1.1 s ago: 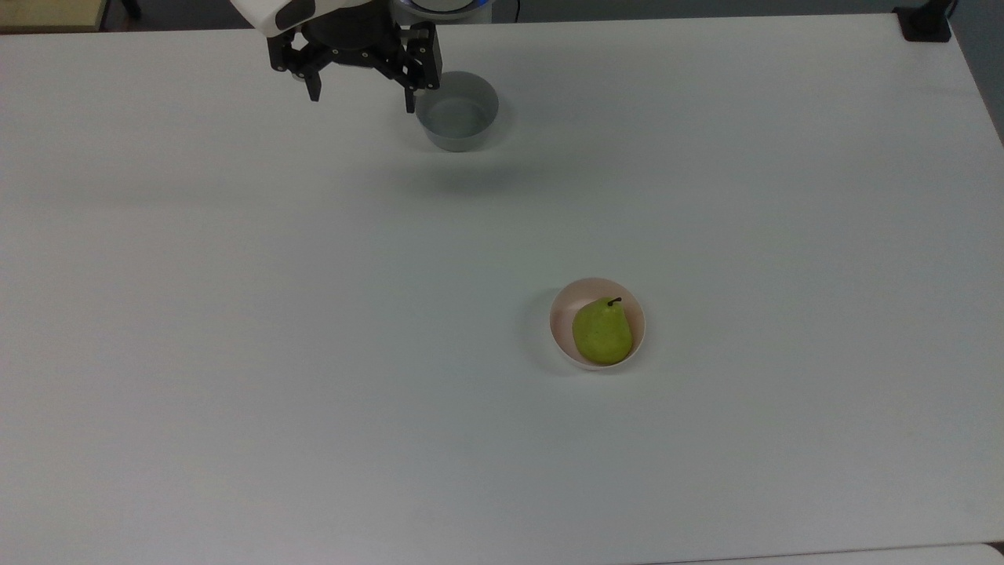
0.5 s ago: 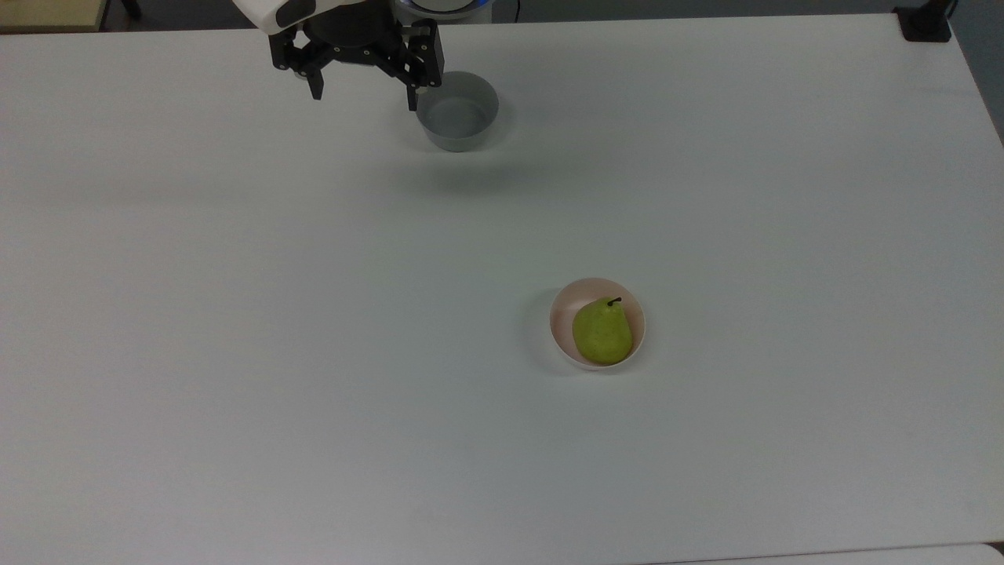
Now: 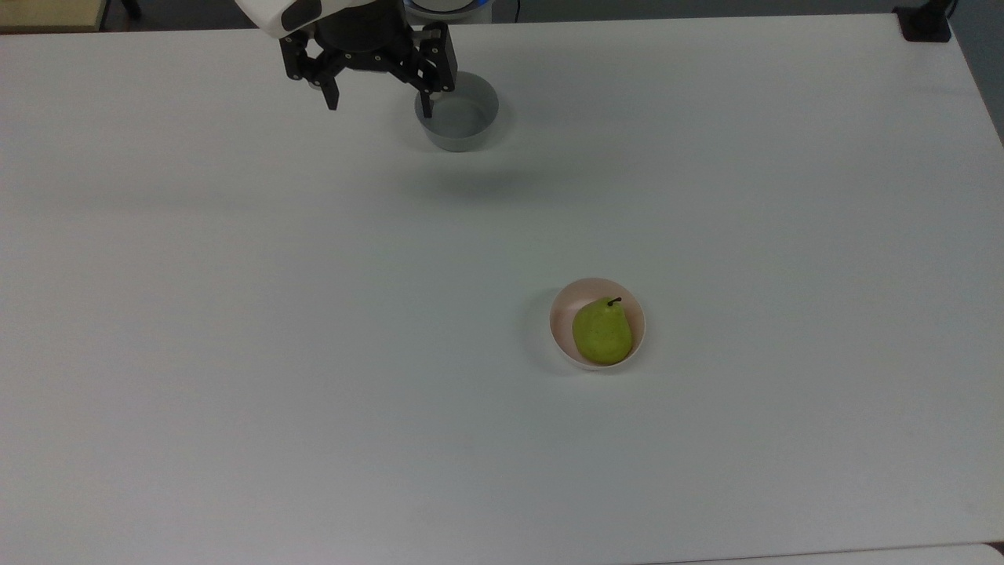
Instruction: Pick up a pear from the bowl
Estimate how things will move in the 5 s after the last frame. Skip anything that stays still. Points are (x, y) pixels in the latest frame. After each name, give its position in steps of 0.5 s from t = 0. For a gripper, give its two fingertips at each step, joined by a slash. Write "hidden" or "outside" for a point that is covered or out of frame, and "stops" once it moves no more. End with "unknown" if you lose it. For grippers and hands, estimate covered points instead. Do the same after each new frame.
green pear: (602, 331) (602, 331) (602, 331) (602, 331) (602, 331) (605, 333) (614, 341) (615, 342) (615, 343) (617, 344) (624, 338)
pink bowl: (598, 325) (598, 325) (598, 325) (598, 325) (598, 325) (600, 327) (609, 333) stops
gripper: (334, 102)/(418, 109) (401, 150)/(487, 155) (508, 205)/(598, 207) (566, 277)/(648, 280) (566, 298)/(642, 301) (560, 317)/(633, 320) (576, 318)/(648, 320) (576, 323)/(649, 326) (580, 328)/(654, 331) (589, 338)/(656, 341) (598, 343)/(652, 346)

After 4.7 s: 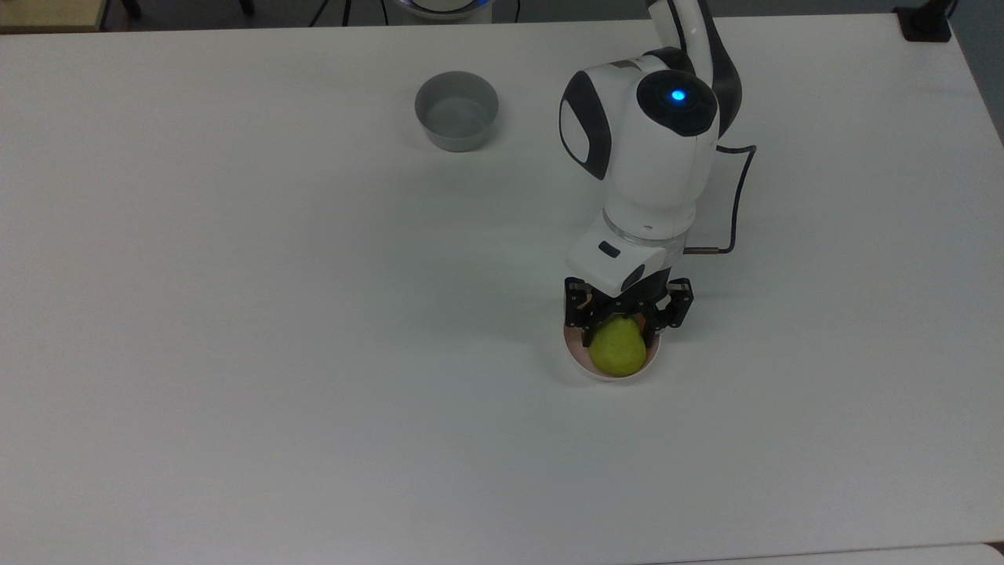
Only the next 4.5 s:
green pear: (618, 344) (629, 335) (624, 314) (552, 241) (462, 168) (423, 176) (412, 200) (408, 209) (405, 202) (407, 199)
gripper: (595, 342)/(654, 345) (600, 343)/(655, 346) (603, 323)/(664, 327) (516, 235)/(579, 240) (430, 165)/(491, 165) (390, 160)/(445, 161) (397, 196)/(447, 197) (393, 201)/(441, 201) (380, 202)/(447, 203) (351, 183)/(424, 187)

